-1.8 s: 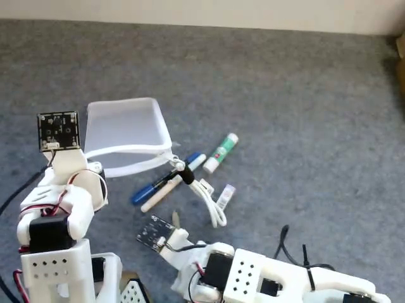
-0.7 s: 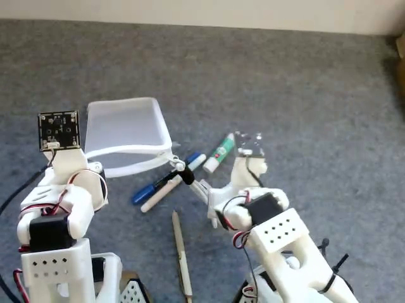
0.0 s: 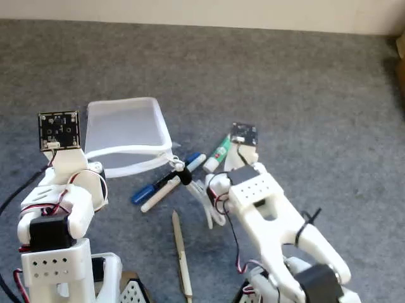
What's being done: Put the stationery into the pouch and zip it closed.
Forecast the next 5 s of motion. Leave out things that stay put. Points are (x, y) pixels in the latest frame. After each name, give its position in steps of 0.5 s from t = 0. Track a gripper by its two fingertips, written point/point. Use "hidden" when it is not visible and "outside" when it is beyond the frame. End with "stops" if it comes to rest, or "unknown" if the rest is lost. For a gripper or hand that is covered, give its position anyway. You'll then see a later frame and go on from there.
translucent white zipper pouch: (127, 136) (127, 137) (127, 137) (127, 138) (132, 139) (133, 135) stops
small white eraser: hidden hidden hidden (223, 149) (199, 141) (168, 125) (155, 125) (148, 123) hidden hidden hidden
left gripper: (82, 160)/(87, 160) (84, 162)/(89, 162) (84, 163)/(89, 163) (80, 154)/(85, 154) (81, 146)/(86, 146) (82, 138)/(87, 138) stops
right gripper: (218, 196)/(235, 199) (223, 186)/(237, 189) (226, 172)/(238, 173) (216, 154)/(231, 153) (191, 147)/(208, 143) (158, 131)/(177, 126) (145, 132)/(165, 126) (139, 130)/(157, 124) (143, 142)/(165, 125) (149, 181)/(158, 170) (157, 249)/(163, 235)

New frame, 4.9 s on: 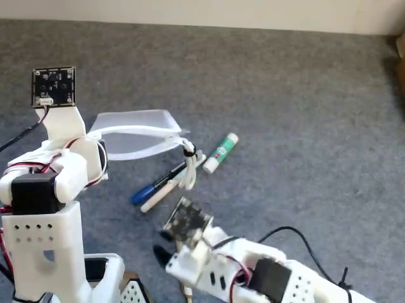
translucent white zipper pouch: (134, 134) (134, 134) (134, 134) (134, 134) (134, 134) (134, 134) (127, 133) (122, 131) stops
left gripper: (83, 138)/(88, 138) (83, 138)/(88, 138) (83, 138)/(88, 138) (83, 138)/(88, 138) (83, 138)/(88, 138) (83, 139)/(88, 139) (82, 139)/(87, 139) (80, 140)/(85, 140) (77, 140)/(82, 140) stops
right gripper: (155, 247)/(162, 233) (163, 256)/(169, 242) (170, 265)/(176, 251) (174, 244)/(183, 233) (175, 229)/(187, 219) (173, 230)/(188, 221) (172, 232)/(188, 224) (172, 234)/(188, 226) (172, 234)/(188, 226) (174, 234)/(187, 228) (176, 235)/(185, 230)

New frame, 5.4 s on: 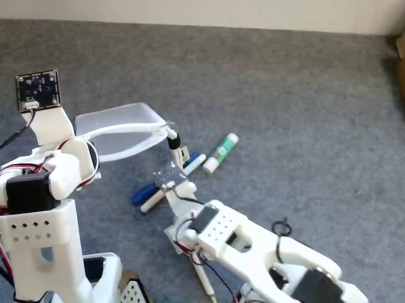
beige pen: (196, 262) (190, 252) (174, 232) (163, 214) (151, 193) (144, 176) (145, 162) (141, 128) (139, 119) (130, 125) (129, 130)
right gripper: (180, 239)/(187, 234) (173, 227)/(182, 220) (160, 210)/(170, 203) (152, 197)/(161, 187) (145, 179)/(157, 170) (142, 166)/(158, 158) (145, 154)/(164, 146) (141, 117)/(158, 112) (138, 108)/(153, 103) (125, 122)/(138, 115) (121, 138)/(135, 121)

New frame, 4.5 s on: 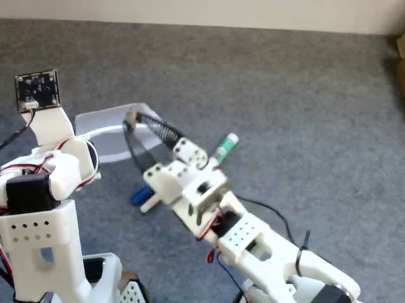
beige pen: (130, 125) (129, 130) (128, 132) (126, 132) (125, 131) (125, 131) (125, 131) (125, 131) (124, 132) (122, 133) (121, 134)
right gripper: (125, 122)/(138, 115) (121, 138)/(135, 121) (119, 147)/(135, 125) (126, 147)/(142, 126) (147, 139)/(165, 122) (186, 128)/(207, 120) (212, 127)/(234, 128) (215, 131)/(238, 137) (214, 131)/(236, 141) (215, 135)/(235, 145) (217, 145)/(230, 150)

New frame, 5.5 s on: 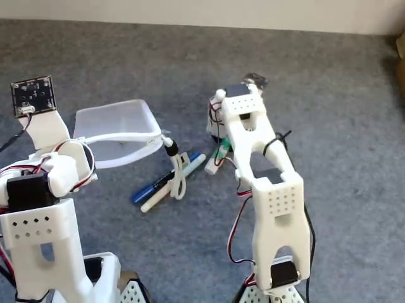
green and white glue stick: (220, 153) (219, 154) (210, 165) (202, 177) (193, 188) (182, 167) (178, 155) (163, 149) (147, 142) (128, 125) (118, 118)
right gripper: (218, 143)/(230, 149) (213, 143)/(228, 145) (203, 154)/(218, 154) (194, 165)/(208, 163) (184, 176)/(198, 172) (170, 160)/(189, 155) (166, 146)/(185, 143) (152, 142)/(173, 136) (137, 135)/(160, 126) (115, 117)/(138, 110) (104, 109)/(128, 102)

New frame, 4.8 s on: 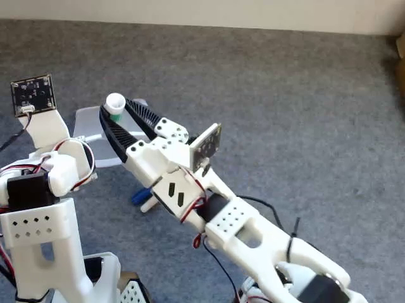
green and white glue stick: (116, 116) (121, 121) (115, 145) (118, 139) (119, 141) hidden hidden hidden hidden hidden hidden
right gripper: (102, 107)/(125, 100) (108, 113)/(132, 104) (101, 142)/(123, 133) (106, 138)/(123, 128) (106, 143)/(120, 130) (103, 146)/(118, 129) (100, 148)/(116, 129) (113, 137)/(132, 122) (141, 143)/(158, 132) (173, 155)/(190, 149) (188, 158)/(207, 161)

